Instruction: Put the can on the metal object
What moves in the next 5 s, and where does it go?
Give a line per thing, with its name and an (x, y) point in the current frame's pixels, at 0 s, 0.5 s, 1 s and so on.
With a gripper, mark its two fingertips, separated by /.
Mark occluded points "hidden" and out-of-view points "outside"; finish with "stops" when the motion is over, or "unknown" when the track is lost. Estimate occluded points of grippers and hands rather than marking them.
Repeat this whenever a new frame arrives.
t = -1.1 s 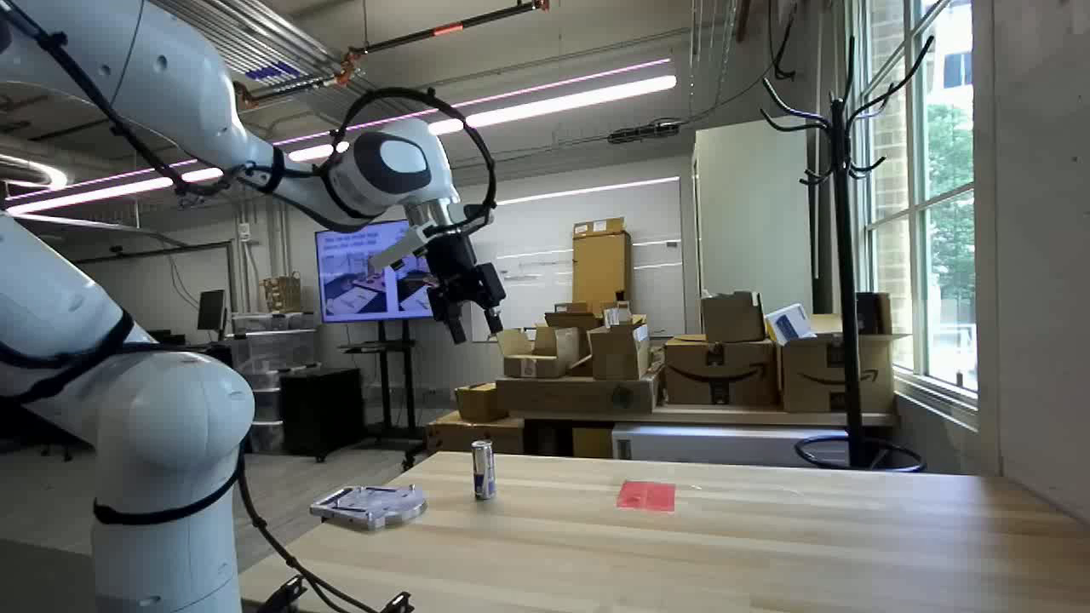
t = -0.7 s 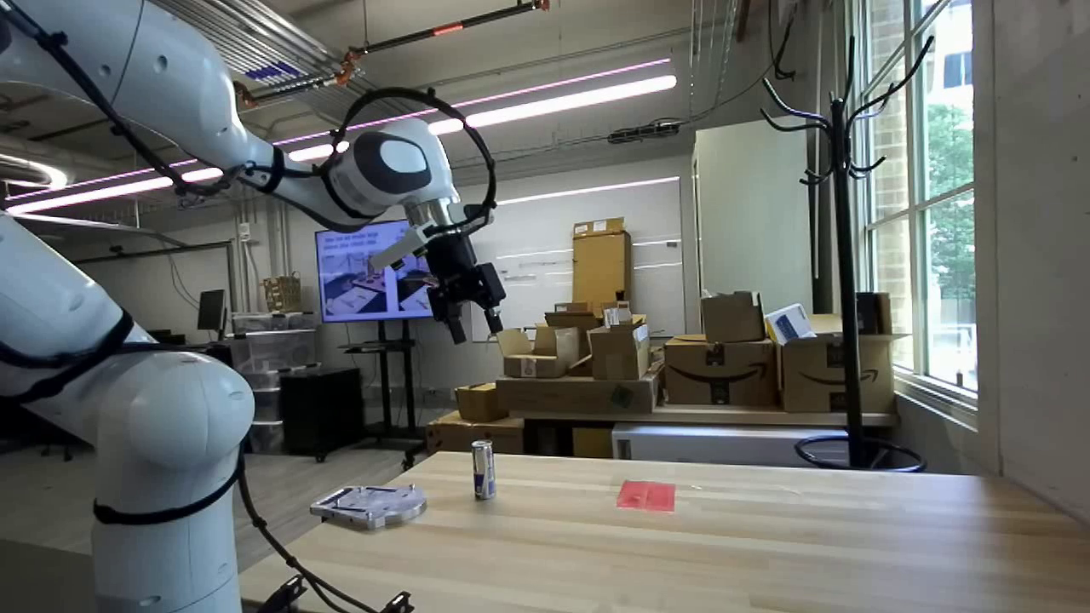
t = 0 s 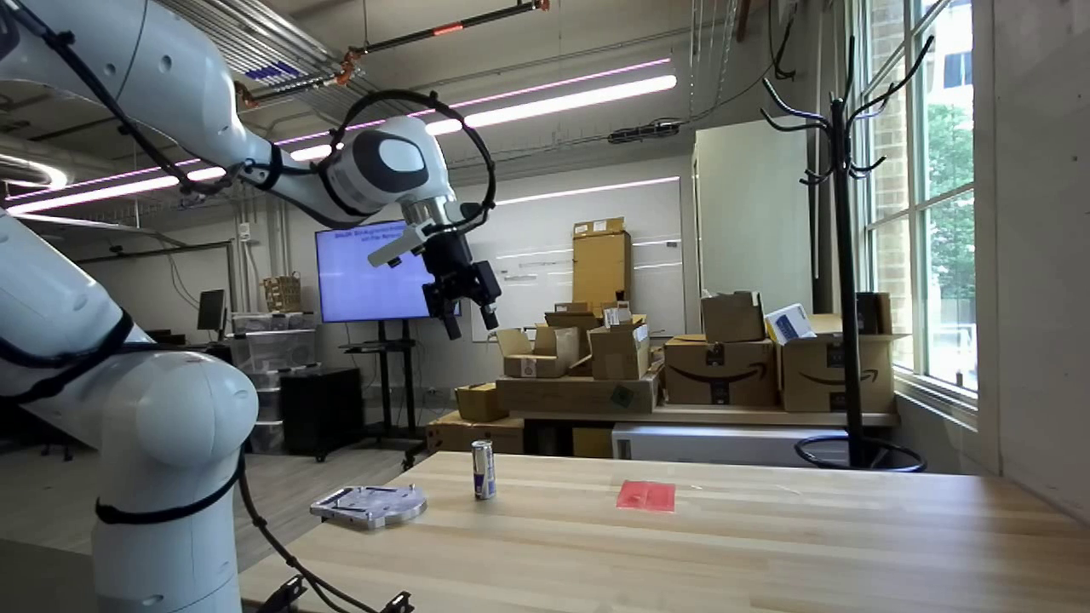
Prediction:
gripper: (494, 329)/(458, 339) (484, 323)/(447, 333) (483, 351)/(447, 361) (489, 370)/(454, 380) (494, 384)/(461, 392) (494, 401)/(462, 407) (495, 418)/(463, 423) (491, 435)/(458, 438) (492, 437)/(459, 440) (496, 443)/(464, 445) (499, 448)/(467, 450)

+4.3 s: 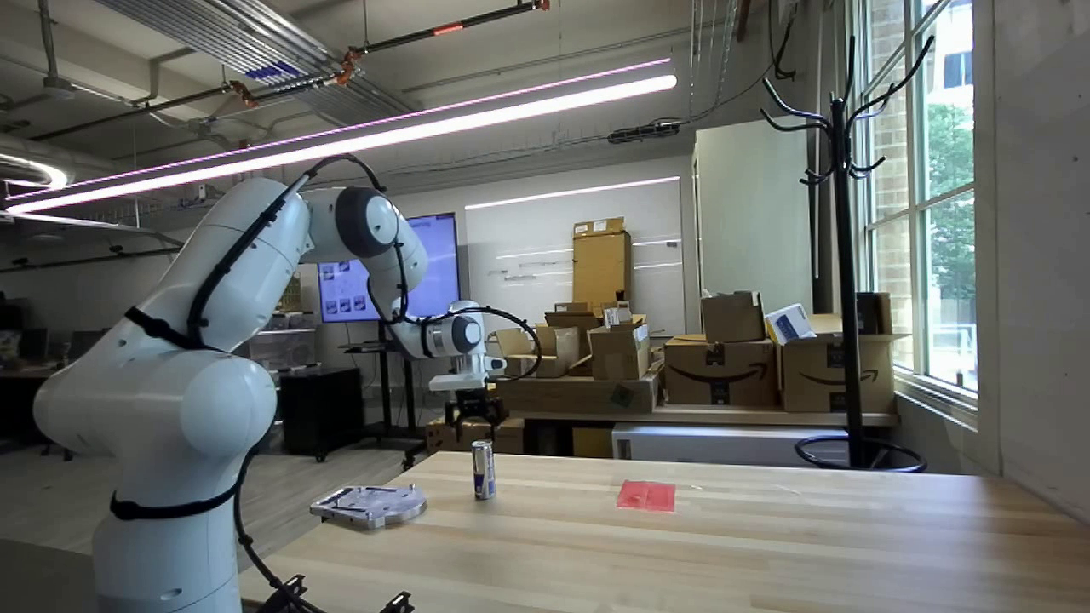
silver and blue drink can: (484, 470) (484, 470) (484, 470) (484, 470) (485, 465) (475, 450) (431, 444) (394, 450) (372, 466) (373, 474) (376, 477)
gripper: (494, 441)/(462, 443) (498, 444)/(466, 446) (499, 455)/(467, 457) (495, 463)/(471, 464) (496, 462)/(476, 463) (490, 439)/(470, 442) (448, 427)/(427, 431) (402, 441)/(379, 446) (383, 457)/(360, 463) (385, 464)/(362, 470) (398, 457)/(363, 466)

